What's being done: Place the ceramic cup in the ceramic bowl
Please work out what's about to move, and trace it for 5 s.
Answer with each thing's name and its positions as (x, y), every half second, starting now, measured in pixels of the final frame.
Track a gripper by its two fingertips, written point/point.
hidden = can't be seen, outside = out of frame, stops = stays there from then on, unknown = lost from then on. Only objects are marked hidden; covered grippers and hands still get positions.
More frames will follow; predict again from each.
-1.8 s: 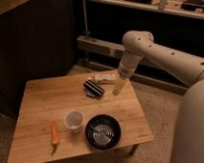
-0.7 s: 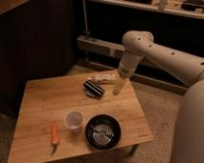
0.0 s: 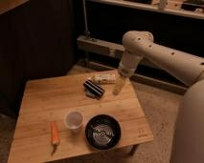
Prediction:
robot's right gripper: (114, 93)/(120, 79) (114, 93)/(120, 79) (103, 89)/(114, 75) (81, 97)/(95, 80) (71, 114)/(82, 95) (71, 114)/(83, 95) (68, 119)/(82, 99) (66, 130)/(80, 110) (66, 132)/(80, 113) stops

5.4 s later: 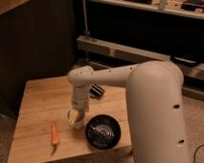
translucent white cup: (76, 118) (77, 117) (78, 116) (78, 115) (93, 113) (106, 117) (108, 128) (106, 134) (103, 134) (102, 134) (101, 134)
robot's right gripper: (71, 126)/(84, 111) (71, 126)/(82, 113) (73, 123)/(76, 120) (79, 115)/(79, 114) (93, 110)/(94, 110) (106, 114)/(107, 113) (109, 127)/(109, 126) (107, 138)/(110, 127) (102, 143)/(107, 124) (99, 145)/(105, 126) (99, 145)/(104, 126)

